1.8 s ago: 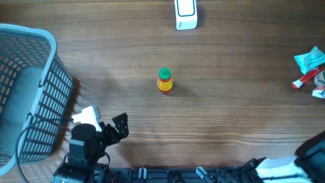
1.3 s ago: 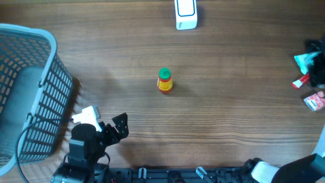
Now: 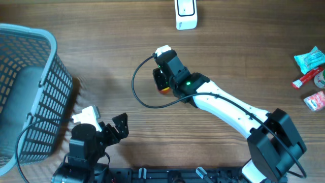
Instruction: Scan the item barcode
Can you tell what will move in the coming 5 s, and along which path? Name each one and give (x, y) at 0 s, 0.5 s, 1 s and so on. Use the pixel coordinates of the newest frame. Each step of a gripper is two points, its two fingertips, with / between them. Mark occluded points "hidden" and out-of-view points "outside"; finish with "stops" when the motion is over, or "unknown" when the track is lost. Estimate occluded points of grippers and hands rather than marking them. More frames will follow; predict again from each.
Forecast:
red sauce bottle with yellow label and green cap: (164, 81) (177, 92) (171, 101) (176, 86) (177, 85) (178, 86) (178, 86) (178, 86) (179, 86) (175, 83) (181, 88)
robot's right gripper: (156, 72)/(164, 69) (166, 84)/(173, 77) (161, 98)/(164, 90) (169, 81)/(173, 72) (163, 80)/(177, 61) (233, 47)/(243, 73) (191, 74)/(199, 96) (173, 77)/(184, 99) (172, 85)/(177, 93) (165, 73)/(166, 82) (163, 91)/(169, 97)

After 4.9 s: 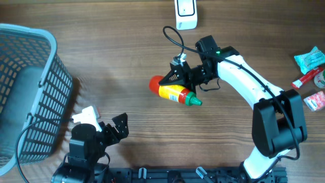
red sauce bottle with yellow label and green cap: (174, 91) (201, 79) (210, 49) (217, 21) (259, 33) (300, 46) (319, 60) (315, 69) stops
robot's right gripper: (161, 85)/(163, 93) (202, 76)/(212, 83) (210, 41)/(218, 49) outside outside/(197, 4) (297, 30)/(306, 38) outside outside (324, 40)/outside (302, 88)/outside (280, 111)/(315, 113)

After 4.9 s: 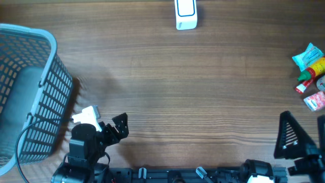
robot's left gripper: (105, 123)/(126, 115) (105, 122)/(126, 115) (105, 122)/(126, 115) (105, 122)/(126, 115) (105, 122)/(126, 115) (104, 123)/(125, 115) (94, 99)/(118, 101) (98, 97)/(121, 98) stops
robot's right gripper: (285, 111)/(321, 115) (250, 93)/(267, 92) (239, 91)/(252, 92) (233, 94)/(253, 93) (232, 95)/(255, 93) stops

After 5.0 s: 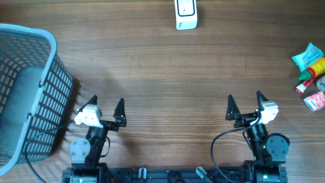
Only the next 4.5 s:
robot's left gripper: (97, 96)/(122, 99) (83, 98)/(108, 96) (90, 97)/(116, 97) stops

